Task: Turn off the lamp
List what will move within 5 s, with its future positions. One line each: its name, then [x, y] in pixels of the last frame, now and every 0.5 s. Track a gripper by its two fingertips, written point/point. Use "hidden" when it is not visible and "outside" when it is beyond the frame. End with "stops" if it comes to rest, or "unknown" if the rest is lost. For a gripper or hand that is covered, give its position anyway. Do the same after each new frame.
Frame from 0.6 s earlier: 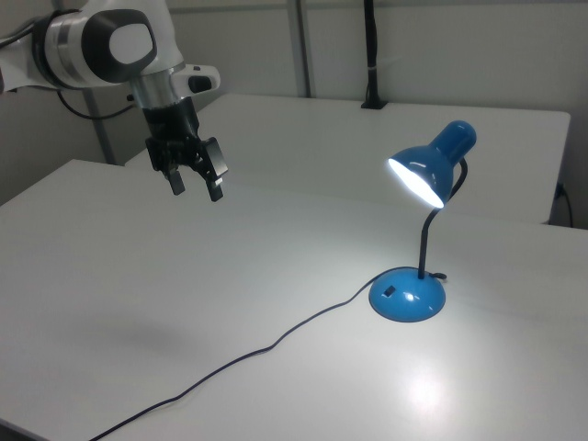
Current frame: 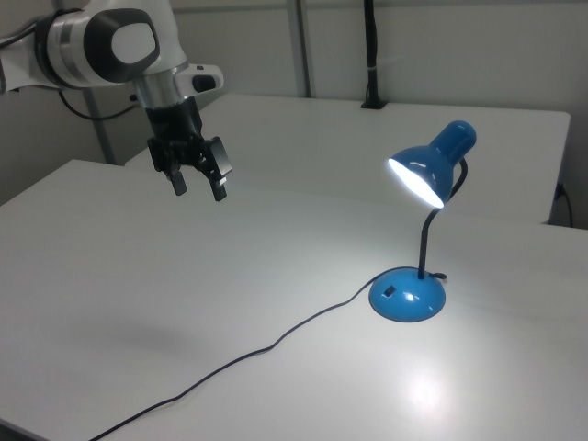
gripper: [221, 199]/[185, 194] [214, 203]/[196, 202] [206, 203]/[205, 203] [233, 205]/[233, 205] [313, 231]/[313, 231] [373, 266]/[373, 266] [380, 291]/[380, 291] [384, 292]/[383, 292] stops

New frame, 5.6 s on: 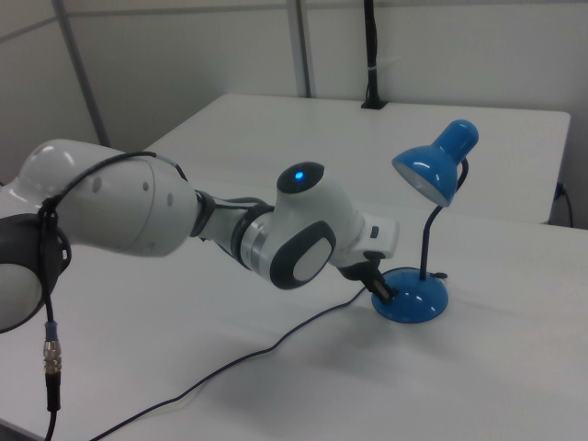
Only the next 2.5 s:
gripper: [388, 300]/[388, 300] [291, 245]/[290, 245] [221, 201]/[221, 200] [198, 185]/[187, 185] [212, 179]/[176, 177] [215, 179]/[177, 174]

